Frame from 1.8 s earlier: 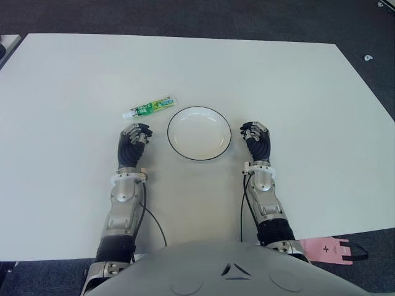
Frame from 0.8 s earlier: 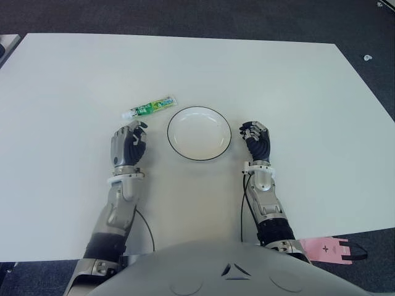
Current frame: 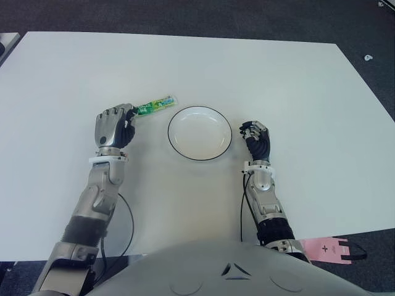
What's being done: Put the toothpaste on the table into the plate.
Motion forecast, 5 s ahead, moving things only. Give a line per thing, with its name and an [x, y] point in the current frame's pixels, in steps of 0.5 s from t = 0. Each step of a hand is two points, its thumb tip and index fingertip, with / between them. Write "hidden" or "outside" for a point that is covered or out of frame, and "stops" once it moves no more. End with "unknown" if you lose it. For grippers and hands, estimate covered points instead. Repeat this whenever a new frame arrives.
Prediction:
green toothpaste tube: [150, 107] [150, 107] [150, 107] [150, 107] [150, 107] [155, 108] [160, 107] [163, 106] [163, 106] [162, 105] [159, 107]
left robot hand: [134, 114]/[137, 110] [139, 103]/[131, 84] [146, 101]/[140, 83] [152, 102]/[149, 84] [157, 112]/[158, 97] [161, 117]/[165, 102] [166, 117]/[170, 102] [170, 116]/[174, 100] [170, 114]/[174, 99] [170, 113]/[173, 97] [165, 109]/[169, 99]

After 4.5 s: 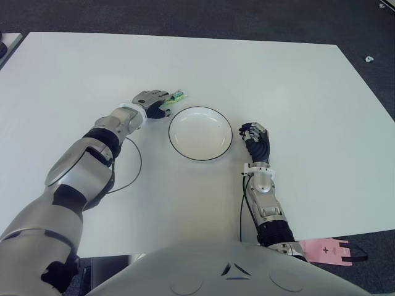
green toothpaste tube: [162, 105] [159, 107] [155, 110] [151, 112] [150, 114] [149, 116] [149, 115] [150, 114] [148, 116] stops
left robot hand: [170, 113]/[173, 97] [165, 109]/[169, 99] [161, 106]/[165, 101] [157, 102]/[160, 102] [156, 104]/[160, 104] [156, 105]/[159, 106] [157, 104]/[159, 105] [159, 103]/[159, 101] [161, 102]/[161, 98] [159, 105]/[159, 99] [155, 108]/[156, 101]

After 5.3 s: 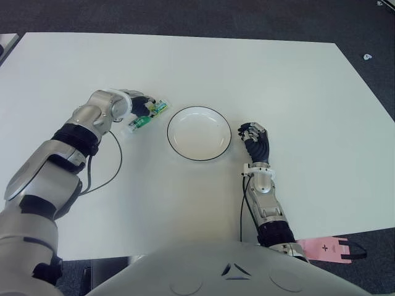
green toothpaste tube: [147, 118] [145, 120] [145, 120] [147, 121] [147, 122] [147, 122] [147, 122] [146, 121] [145, 121] [142, 119] [136, 116]
left robot hand: [154, 112]/[155, 102] [152, 121]/[153, 105] [154, 122]/[154, 106] [160, 123]/[156, 107] [164, 123]/[156, 108] [165, 121]/[157, 107] [161, 120]/[158, 107] [157, 119]/[154, 109] [155, 118]/[153, 109] [152, 115]/[148, 106] [147, 111]/[141, 101]

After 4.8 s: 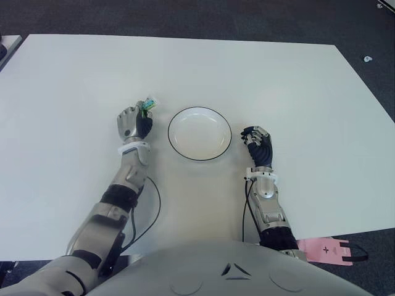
green toothpaste tube: [138, 116] [134, 115] [133, 114] [145, 111] [166, 111] [183, 113] [193, 117] [197, 120] [199, 125] [200, 130] [201, 131]
left robot hand: [148, 112]/[142, 102] [145, 111]/[138, 100] [144, 110]/[140, 98] [156, 108]/[157, 94] [179, 109]/[183, 95] [195, 112]/[202, 100] [205, 117]/[210, 106] [208, 122]/[213, 112] [210, 128]/[215, 118] [208, 135]/[217, 123] [209, 137]/[220, 120]

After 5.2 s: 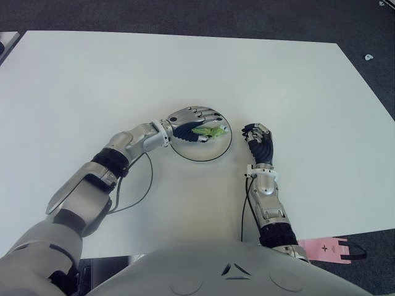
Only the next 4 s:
left robot hand: [209, 138]/[222, 119] [206, 136]/[215, 113] [197, 120]/[197, 93] [171, 109]/[175, 101] [161, 110]/[166, 106] [154, 114]/[162, 111] [150, 119]/[160, 117] stops

